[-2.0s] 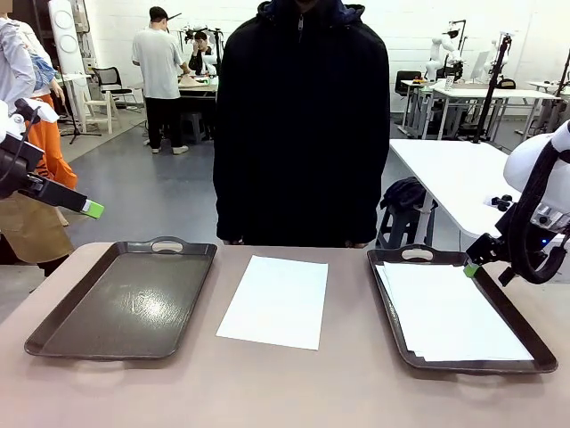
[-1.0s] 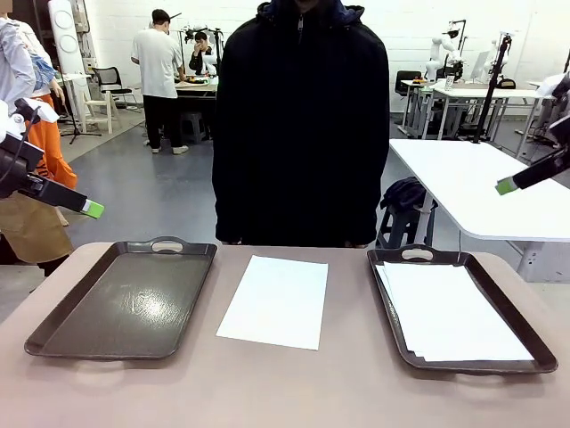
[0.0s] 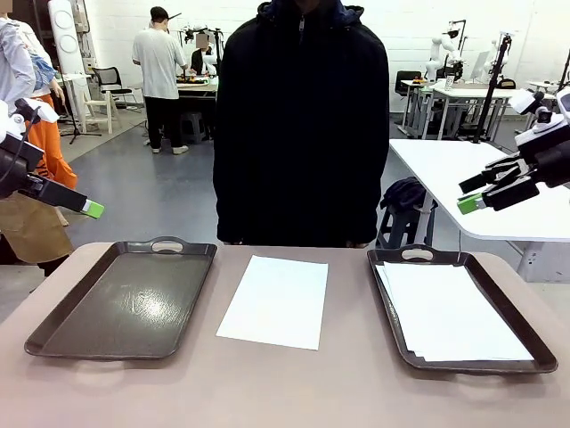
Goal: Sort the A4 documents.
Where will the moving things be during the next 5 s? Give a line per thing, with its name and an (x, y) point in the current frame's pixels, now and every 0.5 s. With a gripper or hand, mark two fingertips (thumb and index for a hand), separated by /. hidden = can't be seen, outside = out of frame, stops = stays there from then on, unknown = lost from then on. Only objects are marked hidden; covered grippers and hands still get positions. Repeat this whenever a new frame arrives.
white A4 sheet: (279, 300) (279, 300) (279, 300) (279, 287) (280, 254) (281, 221) (284, 220) (291, 221) (292, 219) (297, 217) (304, 216)
hand on the left: (240, 247)/(234, 253) (242, 240)/(238, 246) (247, 239)/(247, 245) (249, 242)/(247, 249) (248, 222)/(244, 228) (247, 202)/(241, 207) (250, 201)/(245, 206) (233, 207)/(222, 216) (177, 225)/(150, 241) (167, 229)/(137, 245) (168, 229)/(138, 243)
hand on the right: (348, 248)/(354, 255) (342, 245)/(349, 251) (331, 245)/(340, 252) (322, 243)/(333, 254) (315, 225)/(326, 232) (308, 207)/(319, 210) (314, 206)/(326, 210) (320, 204)/(332, 209) (318, 201)/(330, 207) (324, 200)/(336, 205) (332, 199)/(344, 204)

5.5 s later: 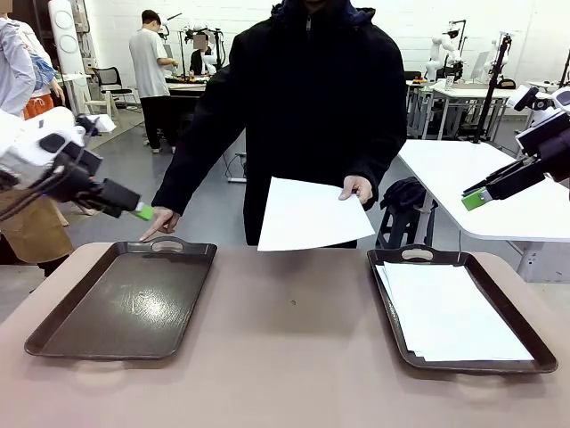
white A4 sheet: (311, 214) (309, 214) (305, 211) (302, 208) (301, 207) (298, 206) (298, 207) (297, 210) (285, 221) stops
hand on the right: (340, 199)/(353, 203) (339, 200)/(352, 204) (336, 199)/(350, 203) (333, 197)/(347, 202) (333, 196)/(347, 200) (330, 194)/(346, 200) (330, 194)/(346, 200) (330, 194)/(346, 200) (332, 218)/(338, 222) (352, 241)/(357, 246) (354, 248)/(359, 254)
robot's left gripper: (149, 212)/(123, 211) (203, 185)/(181, 202) (246, 185)/(228, 202) (275, 190)/(259, 209) (279, 186)/(270, 210) (279, 193)/(273, 208) (277, 201)/(277, 201) stops

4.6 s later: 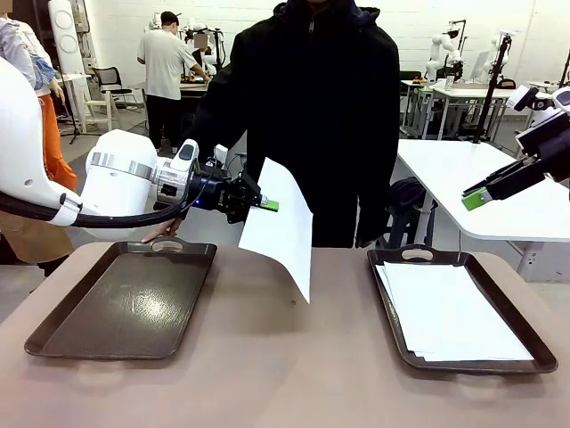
white A4 sheet: (282, 223) (281, 223) (256, 231) (195, 266) (171, 291) (155, 293) (148, 297) (147, 297) (144, 298) stops
hand on the left: (172, 232)/(142, 243) (173, 232)/(142, 243) (172, 231)/(142, 243) (172, 231)/(145, 243) (172, 231)/(147, 243) (172, 232)/(147, 242) (172, 231)/(146, 241) (172, 230)/(145, 241) (175, 227)/(152, 233) (203, 226)/(190, 227) (241, 235)/(234, 241)
robot's left gripper: (278, 199)/(278, 199) (278, 200)/(278, 200) (248, 207)/(248, 207) (182, 244)/(182, 245) (163, 269)/(163, 270) (137, 271)/(137, 271) (134, 276)/(134, 276) (136, 272)/(125, 278) (133, 270)/(109, 281) (132, 259)/(98, 274) (132, 259)/(98, 274)

